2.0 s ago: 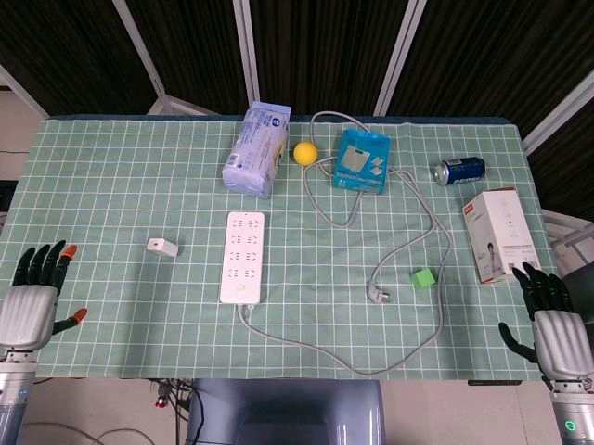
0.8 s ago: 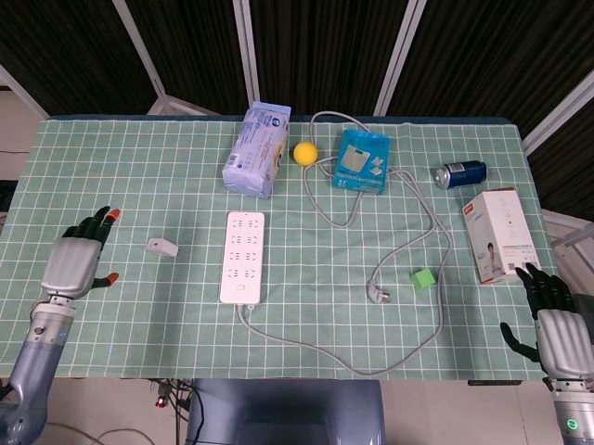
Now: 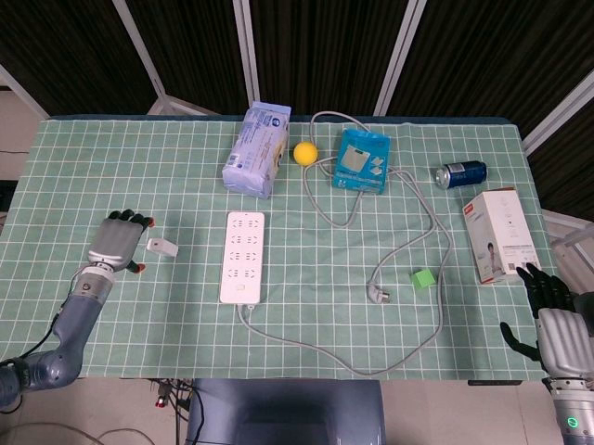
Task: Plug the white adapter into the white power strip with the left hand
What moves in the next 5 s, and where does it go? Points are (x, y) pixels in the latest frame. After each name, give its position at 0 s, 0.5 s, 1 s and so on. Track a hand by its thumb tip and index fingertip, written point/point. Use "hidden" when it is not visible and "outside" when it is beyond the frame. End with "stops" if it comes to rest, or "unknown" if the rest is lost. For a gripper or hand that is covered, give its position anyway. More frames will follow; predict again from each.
white adapter: (162, 248) (162, 248) (164, 246) (167, 244) (175, 233) (200, 227) (213, 235) hidden hidden hidden hidden
left robot hand: (144, 266)/(152, 223) (158, 259)/(166, 227) (163, 257)/(169, 234) (164, 252)/(168, 234) (171, 241)/(175, 223) (196, 237)/(201, 219) (210, 243)/(218, 226) (223, 242)/(230, 225) (230, 241)/(238, 225) stops

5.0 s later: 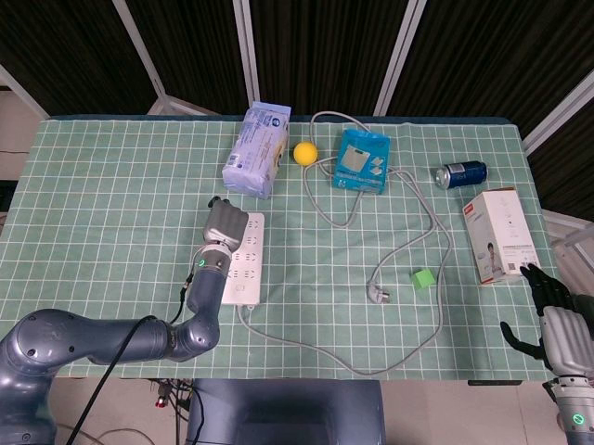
left robot hand: (232, 241)/(239, 226) (234, 242)/(241, 228) (239, 243)/(246, 229) (243, 244)/(251, 231) (242, 244)/(250, 230) (241, 240)/(250, 220) (236, 234)/(242, 206) (241, 225)/(248, 203) (268, 224)/(266, 218) (273, 227)/(271, 222) (266, 229)/(262, 224)

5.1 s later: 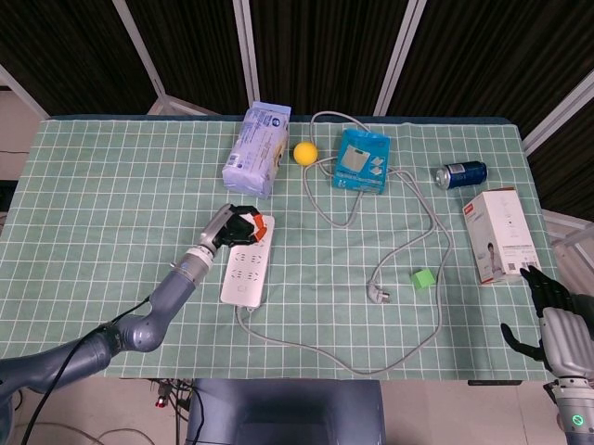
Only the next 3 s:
left robot hand: (265, 229)/(261, 224) (264, 229)/(259, 225) (271, 233)/(267, 229) (275, 235)/(273, 231) (280, 236)/(277, 232) (284, 233)/(281, 228) (253, 256)/(260, 200)

